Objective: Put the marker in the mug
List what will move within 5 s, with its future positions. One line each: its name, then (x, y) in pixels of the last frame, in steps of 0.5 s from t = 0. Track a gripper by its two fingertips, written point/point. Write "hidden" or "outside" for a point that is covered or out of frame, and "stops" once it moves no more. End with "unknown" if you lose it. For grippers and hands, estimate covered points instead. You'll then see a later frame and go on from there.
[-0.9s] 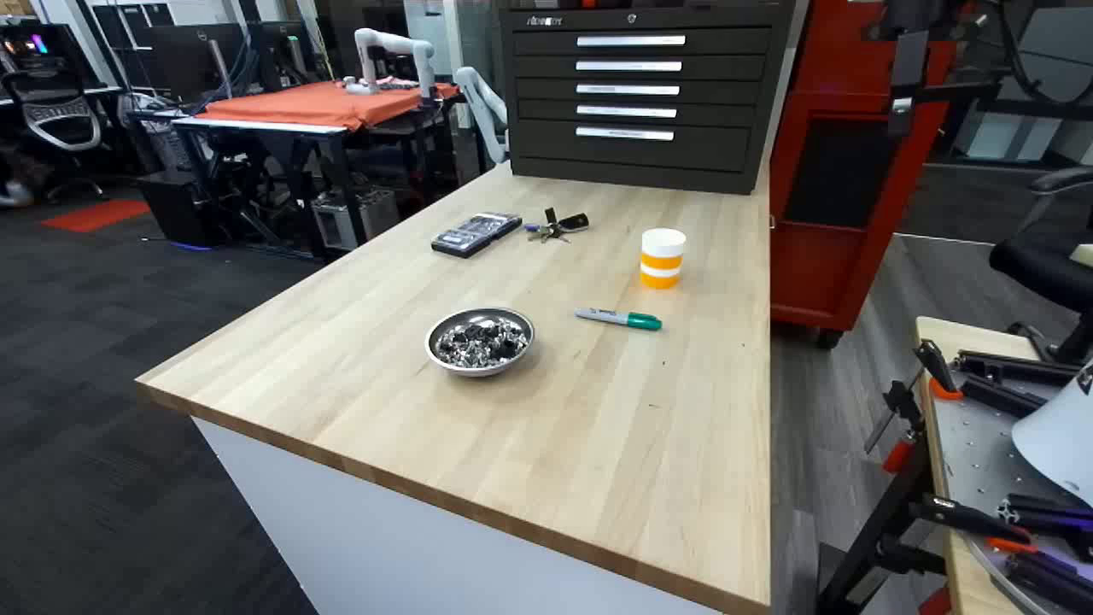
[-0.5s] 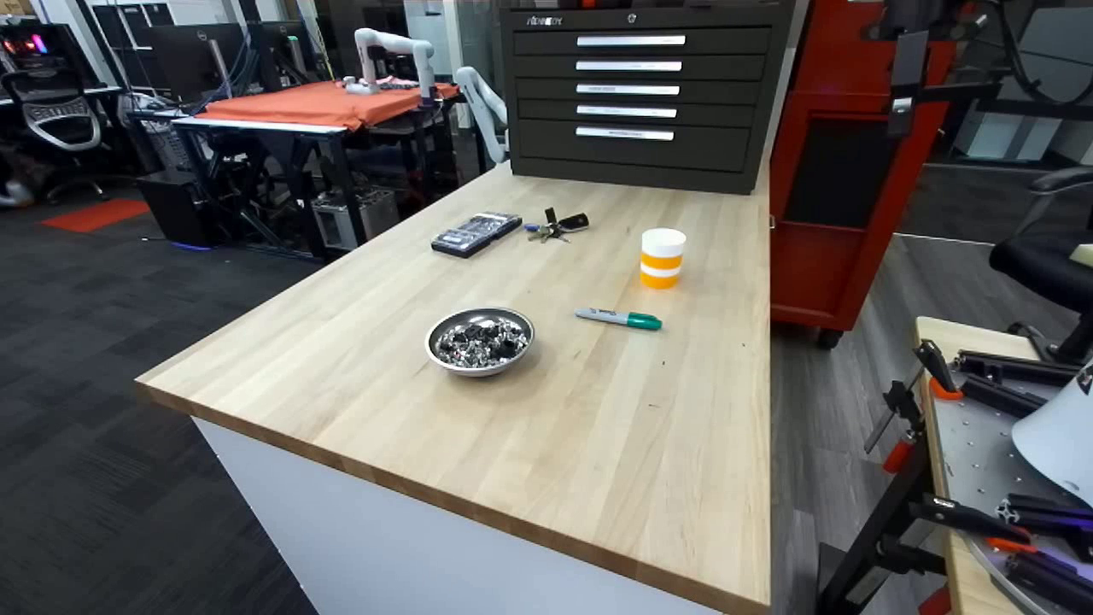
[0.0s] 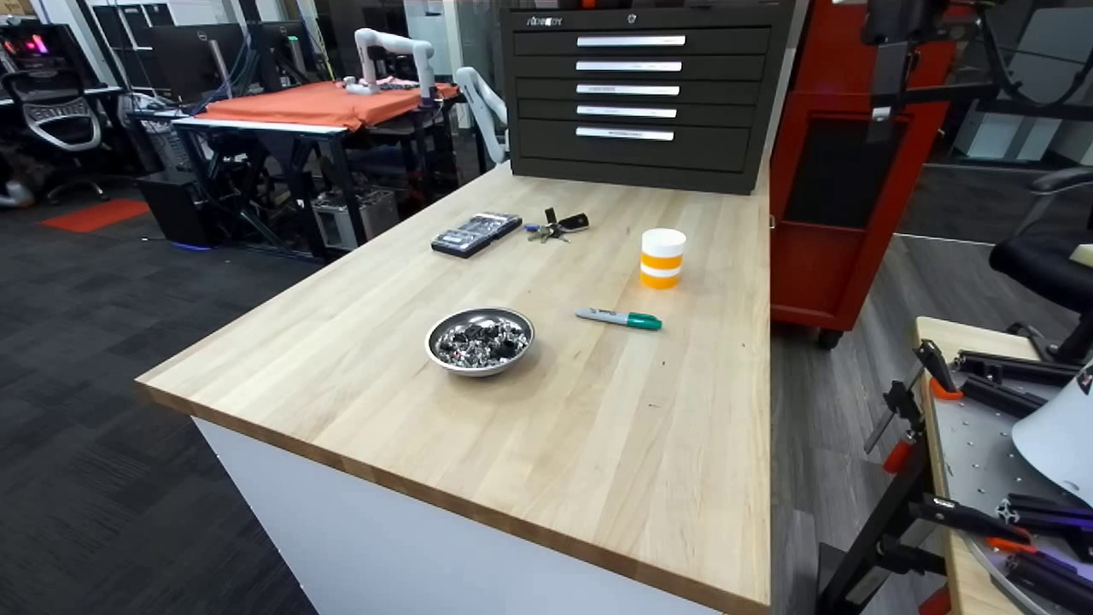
black robot gripper: (878, 140)/(878, 118) (811, 183)/(820, 158) (752, 219)/(765, 192) (712, 239)/(729, 213) (686, 261)/(703, 233) (661, 283)/(680, 253) (647, 301)/(664, 270) (636, 316)/(652, 284) (634, 327)/(649, 296) (637, 333)/(648, 307) (639, 332)/(645, 317)

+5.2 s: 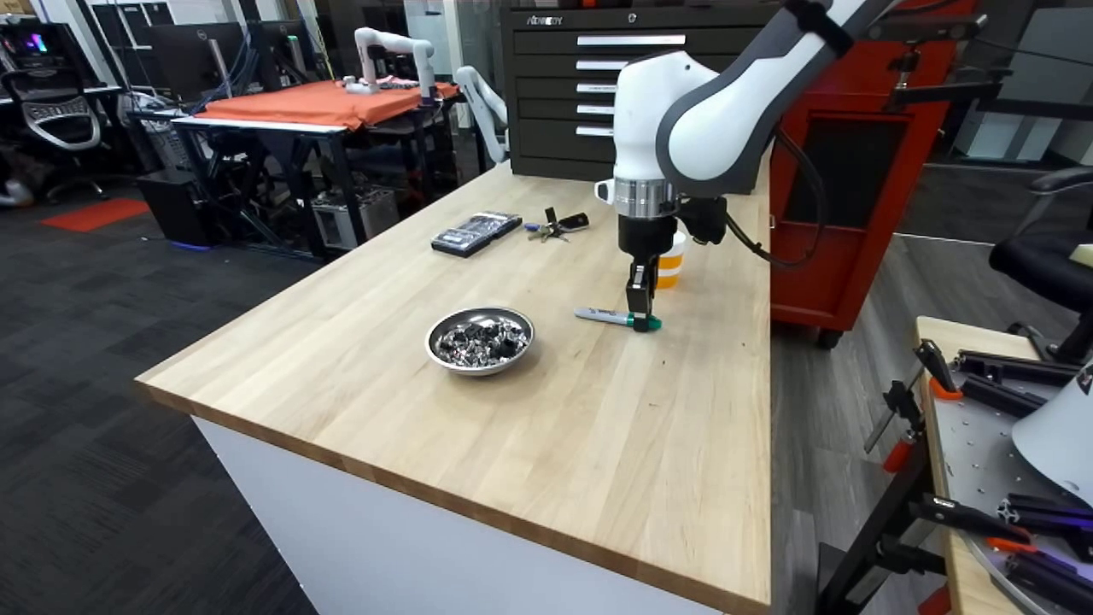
green-capped marker: (620, 318) (618, 296) (632, 256) (668, 215) (702, 179) (714, 177) (717, 188) (713, 185) (705, 193) (697, 208) (689, 223)
black robot gripper: (640, 331)/(644, 321) (639, 309)/(642, 299) (656, 266)/(659, 258) (692, 221)/(694, 213) (728, 179)/(728, 173) (741, 172)/(740, 166) (741, 180)/(739, 175) (735, 173)/(734, 168) (724, 179)/(722, 174) (715, 196)/(713, 191) (706, 207)/(706, 199)

